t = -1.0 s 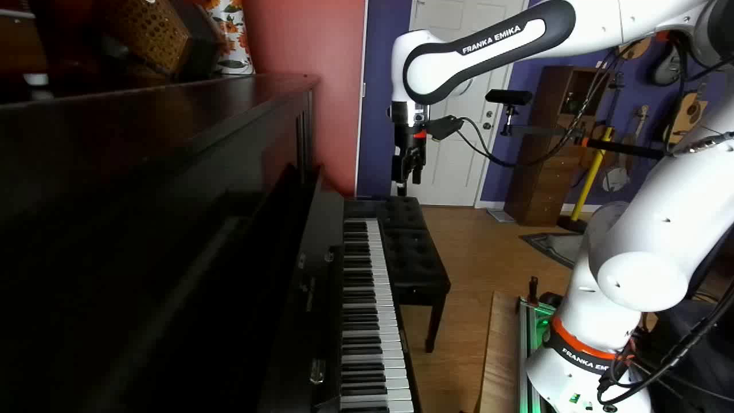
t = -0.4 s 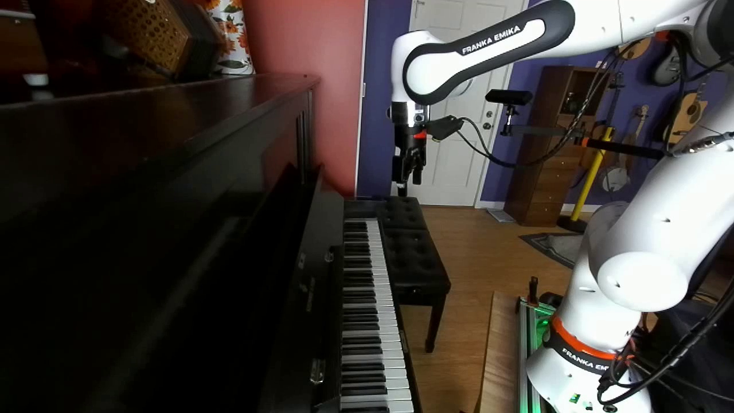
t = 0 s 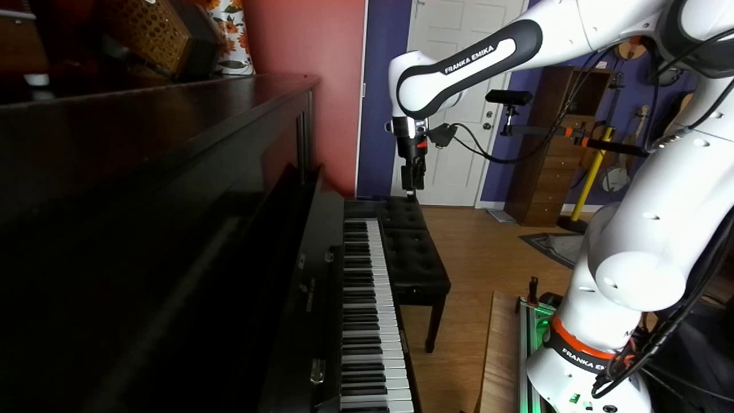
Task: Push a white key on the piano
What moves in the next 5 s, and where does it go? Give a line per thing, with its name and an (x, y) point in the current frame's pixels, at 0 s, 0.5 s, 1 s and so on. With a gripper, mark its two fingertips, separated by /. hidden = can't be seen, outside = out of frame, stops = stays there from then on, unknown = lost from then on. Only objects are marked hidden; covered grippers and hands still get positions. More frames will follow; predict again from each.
gripper: (421, 190)/(413, 202) (413, 196)/(410, 209) (412, 196)/(409, 209) (413, 198)/(410, 211) (400, 204)/(399, 219) (394, 209)/(393, 223) (392, 210)/(390, 223) (385, 224)/(385, 229) (383, 232)/(383, 233) (381, 237)/(381, 237) (379, 237)/(379, 237)

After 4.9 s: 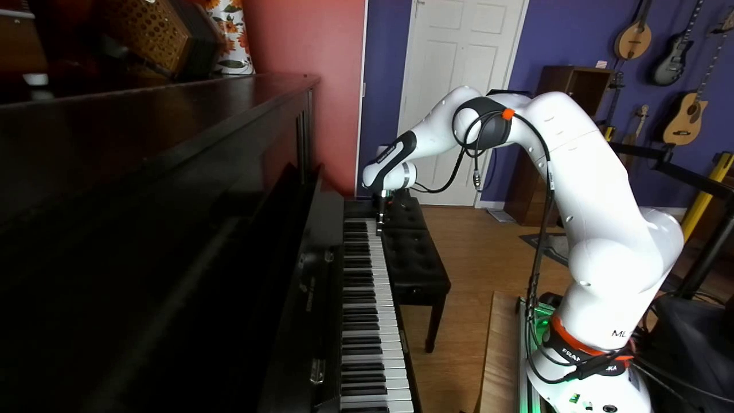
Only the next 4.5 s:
gripper: (380, 237)/(380, 237) (378, 239)/(378, 239) (377, 240)/(377, 240) (377, 242)/(377, 242) (377, 242)/(377, 242) (376, 236)/(376, 236) (375, 225)/(375, 230) (376, 211)/(377, 221) (381, 200)/(382, 212) (385, 193)/(386, 205)

